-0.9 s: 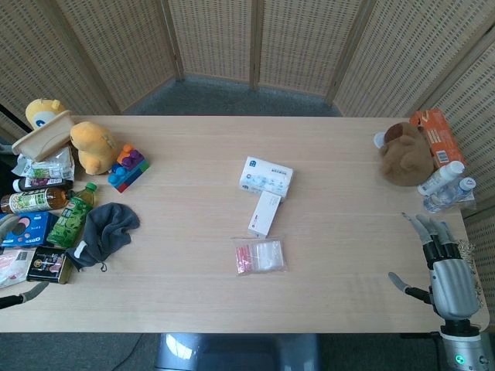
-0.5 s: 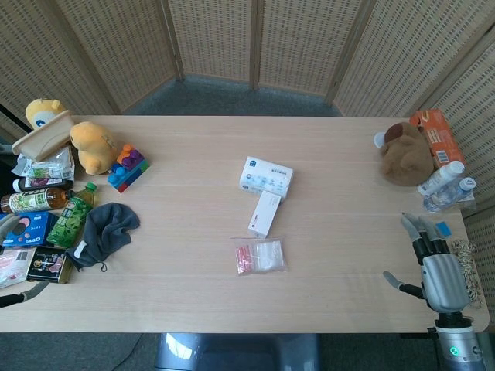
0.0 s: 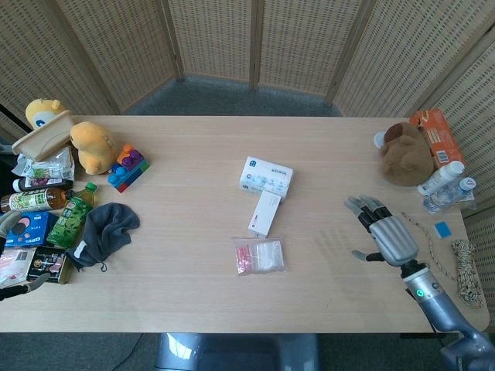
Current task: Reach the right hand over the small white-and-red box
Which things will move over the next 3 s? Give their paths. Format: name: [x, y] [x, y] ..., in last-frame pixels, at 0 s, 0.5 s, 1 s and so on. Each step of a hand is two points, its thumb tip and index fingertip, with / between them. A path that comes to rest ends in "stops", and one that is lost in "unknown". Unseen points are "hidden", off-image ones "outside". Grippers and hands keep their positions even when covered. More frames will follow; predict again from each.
small white-and-red box: [265, 214] [265, 214] [265, 214] [267, 216] [269, 214] [270, 210] [272, 206]
left robot hand: [49, 274]/[21, 213] [48, 265]/[18, 209] [43, 261]/[12, 206] [42, 260]/[11, 205] [44, 262]/[13, 206] [46, 263]/[16, 207] [49, 265]/[19, 208]
right robot hand: [352, 252]/[344, 202] [314, 244]/[288, 206] [288, 238]/[251, 213] [280, 231]/[252, 213] [282, 226]/[254, 210] [285, 223]/[254, 206] [288, 219]/[254, 202]

